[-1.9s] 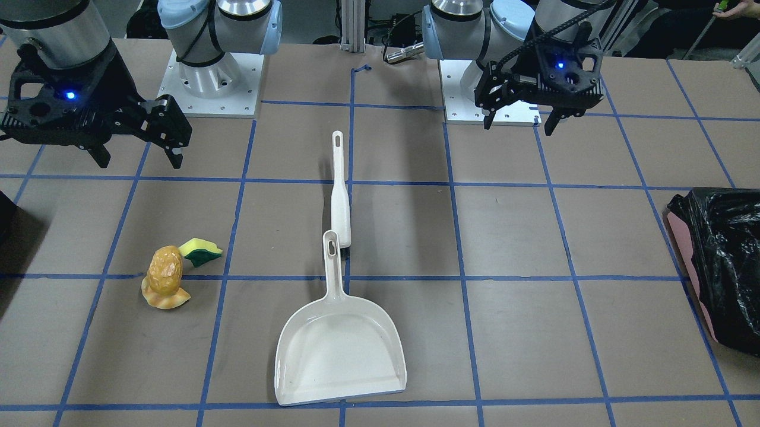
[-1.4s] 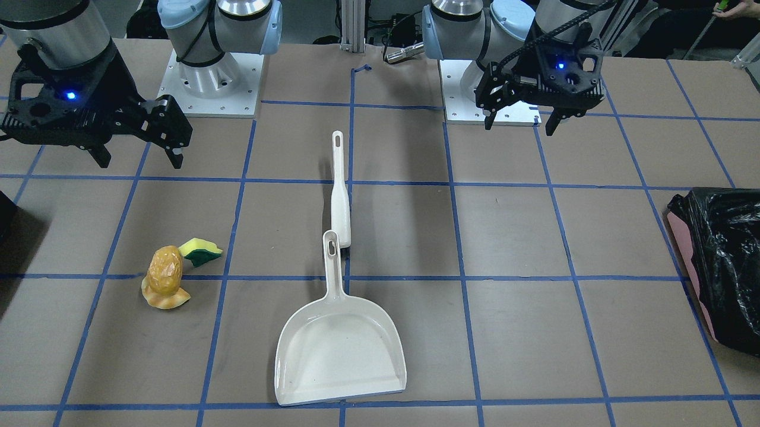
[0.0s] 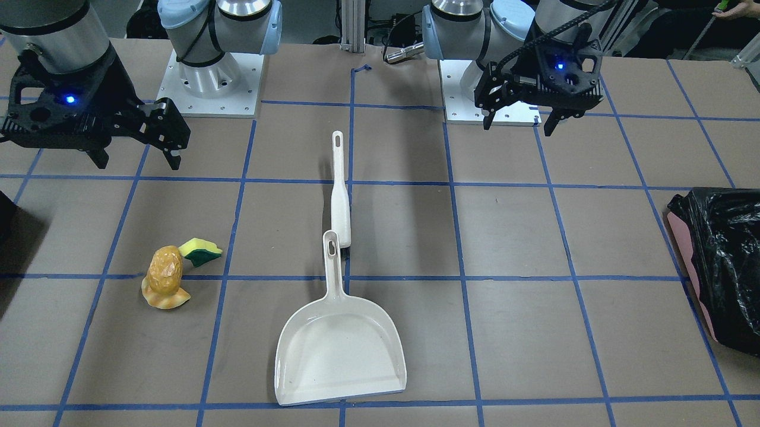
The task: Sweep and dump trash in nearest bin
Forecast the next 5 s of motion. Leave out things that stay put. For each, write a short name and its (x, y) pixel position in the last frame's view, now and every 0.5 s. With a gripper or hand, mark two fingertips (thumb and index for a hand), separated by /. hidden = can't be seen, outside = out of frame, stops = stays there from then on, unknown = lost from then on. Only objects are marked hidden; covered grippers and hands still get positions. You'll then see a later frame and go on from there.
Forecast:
golden oval bread roll: (165, 268) (165, 268) (165, 268) (169, 269) (176, 270) (183, 271) stops
human hand: (721, 7)/(715, 14) (721, 7)/(715, 14) (722, 7)/(716, 14) outside outside outside outside outside (745, 12)/(739, 21) stops
robot's left gripper: (543, 133)/(488, 127) (541, 135)/(486, 129) (526, 135)/(473, 128) (472, 130)/(422, 121) (426, 135)/(381, 127) (408, 134)/(365, 128) (400, 131)/(357, 126) (387, 128)/(345, 125) (378, 126)/(336, 123) (369, 129)/(329, 127) (366, 133)/(326, 131)
robot's right gripper: (176, 166)/(110, 165) (175, 166)/(109, 165) (137, 189)/(71, 184) (49, 204)/outside outside outside outside outside outside outside (81, 258)/(19, 266)

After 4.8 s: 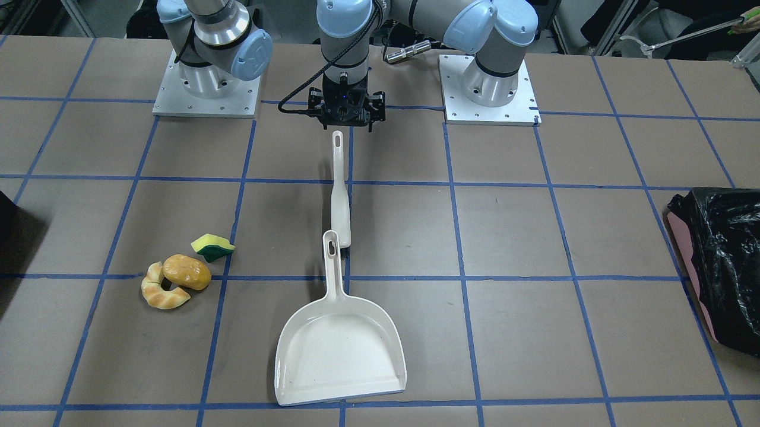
white hand brush: (340, 193) (340, 193) (340, 193) (348, 191) (358, 188) (368, 185) (401, 199) (442, 219) (459, 235) (413, 238) (367, 241)
white dustpan: (340, 338) (340, 338) (340, 338) (340, 338) (341, 339) (342, 339) (309, 333) (266, 326) (217, 315) (153, 296) (90, 277)
human hand: (748, 13)/(742, 23) (740, 13)/(731, 24) (731, 13)/(721, 25) (719, 15)/(709, 27) (707, 17)/(697, 31) (694, 20)/(685, 34) outside outside outside outside outside
robot's left gripper: (367, 131)/(327, 129) (363, 143)/(324, 141) (360, 152)/(325, 150) (347, 152)/(336, 152) (350, 146)/(339, 146) (365, 130)/(354, 131) (392, 131)/(380, 132) (435, 142)/(422, 143) (459, 164)/(446, 166) (419, 183)/(406, 186) (354, 182)/(342, 186)
robot's right gripper: (35, 249)/outside (176, 278)/(119, 295) (289, 287)/(240, 309) (344, 274)/(299, 290) (353, 263)/(311, 274) (347, 263)/(320, 269) (338, 266)/(323, 269) (306, 262)/(290, 265) (193, 228)/(175, 235) (72, 212)/(55, 225) (6, 228)/outside

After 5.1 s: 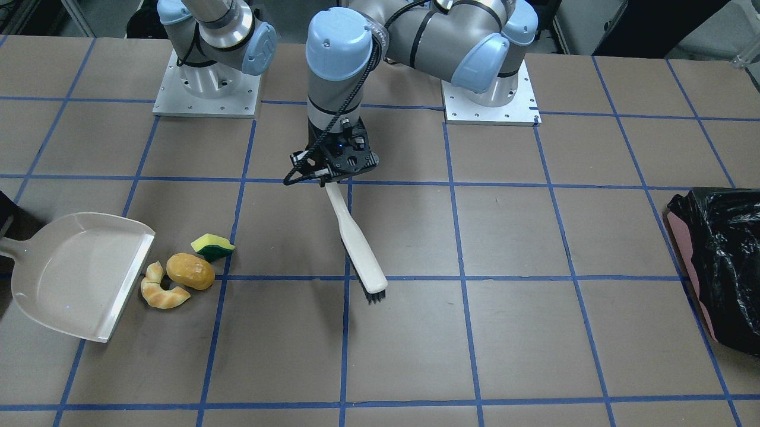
white hand brush: (357, 242) (327, 233) (297, 224) (283, 218) (269, 212) (255, 205) (241, 206) (228, 217) (203, 235) (168, 258) (130, 260)
white dustpan: (76, 273) (69, 267) (63, 262) (65, 266) stops
yellow-green sponge: (213, 247) (213, 247) (213, 247) (213, 247) (213, 247) (213, 247) (212, 247) (211, 247) (192, 252) (159, 262) (121, 261)
golden oval bread roll: (190, 272) (190, 272) (190, 273) (190, 273) (190, 273) (190, 273) (190, 273) (190, 273) (173, 284) (142, 304) (105, 301)
curved croissant: (161, 289) (161, 289) (161, 289) (161, 289) (161, 289) (161, 289) (161, 289) (161, 289) (149, 293) (126, 300) (85, 297)
robot's left gripper: (340, 181)/(328, 185) (307, 179)/(295, 183) (280, 168)/(268, 172) (270, 165)/(257, 167) (252, 157)/(240, 160) (232, 147)/(220, 150) (225, 150)/(213, 153) (219, 158)/(207, 160) (213, 178)/(201, 178) (189, 202)/(176, 200) (164, 212)/(150, 209)

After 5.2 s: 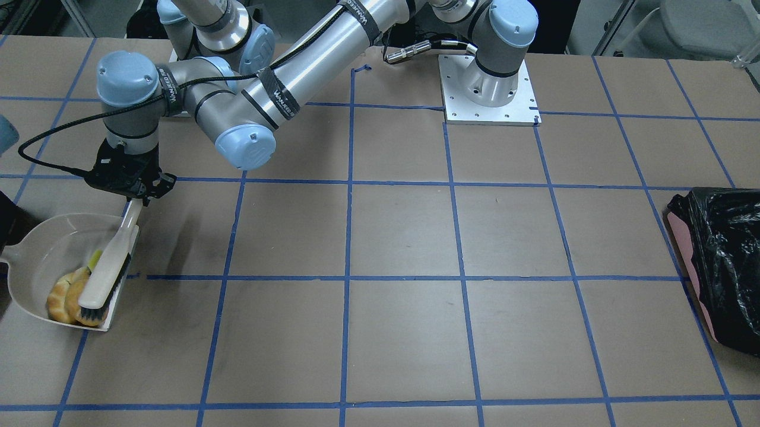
white hand brush: (110, 260) (110, 249) (124, 238) (149, 225) (179, 254) (182, 268) (181, 278) (170, 281) (141, 270) (117, 260) (115, 253)
yellow-green sponge: (102, 260) (102, 262) (103, 263) (104, 262) (104, 262) (105, 262) (105, 262) (103, 261) (95, 256) (89, 252) (86, 250)
golden oval bread roll: (85, 298) (104, 304) (114, 304) (117, 300) (118, 300) (118, 300) (118, 300) (112, 298) (98, 293) (85, 289) (81, 285)
robot's left gripper: (148, 205)/(134, 202) (136, 191)/(122, 188) (149, 184)/(135, 182) (160, 167)/(146, 166) (179, 194)/(165, 195) (180, 210)/(166, 213) (179, 222)/(165, 224) (178, 232)/(164, 232) (164, 233)/(151, 231) (149, 209)/(136, 206) (143, 201)/(130, 197)

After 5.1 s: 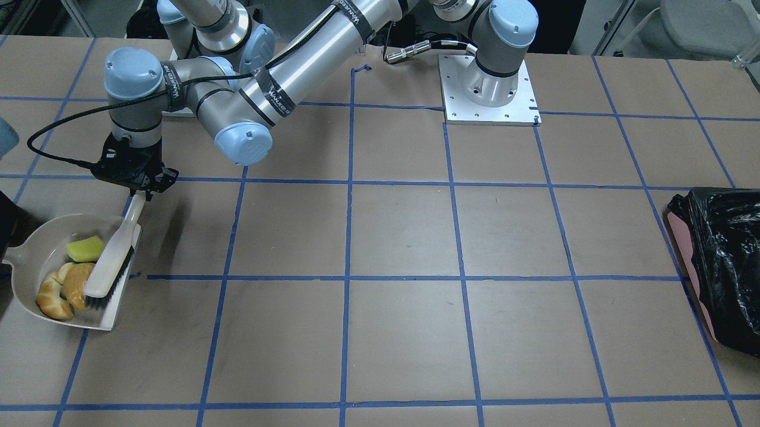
white hand brush: (114, 251) (156, 262) (198, 273) (241, 276) (286, 253) (331, 231) (344, 223) (346, 220) (348, 217) stops
white dustpan: (70, 270) (72, 273) (74, 275) (69, 269) (41, 239) (12, 209) hidden hidden hidden hidden hidden
robot's left gripper: (147, 200)/(134, 197) (169, 198)/(156, 196) (200, 205)/(187, 204) (257, 212)/(244, 212) (308, 190)/(296, 189) (349, 169)/(337, 167) (366, 155)/(354, 154) stops

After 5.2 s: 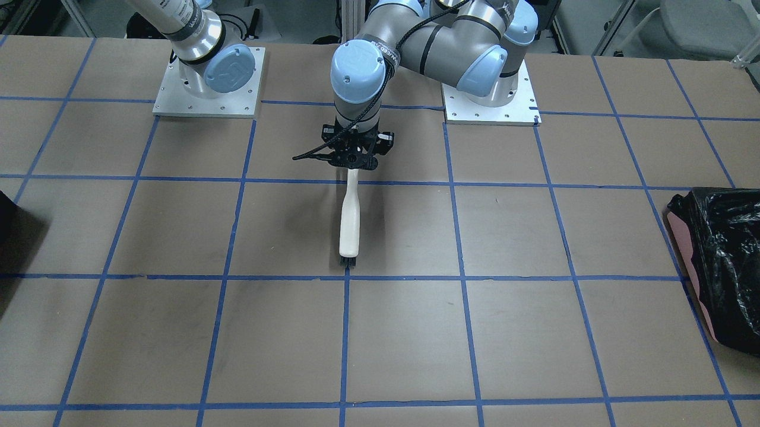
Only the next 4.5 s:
white dustpan: hidden hidden (45, 348) (139, 356) (259, 367) (304, 354) (337, 337) stops
robot's left gripper: (372, 157)/(345, 154) (373, 158)/(333, 153) (404, 166)/(354, 160) (518, 169)/(461, 169) (575, 168)/(519, 170) (572, 160)/(517, 161) (571, 160)/(516, 161) (555, 159)/(498, 158) (550, 156)/(493, 153) (548, 154)/(491, 151)
robot's right gripper: outside outside outside (153, 272)/(133, 276) (291, 281)/(273, 282) (345, 267)/(329, 268) (350, 260)/(334, 260) (351, 260)/(336, 261) (351, 262)/(335, 263) (362, 268)/(317, 271)

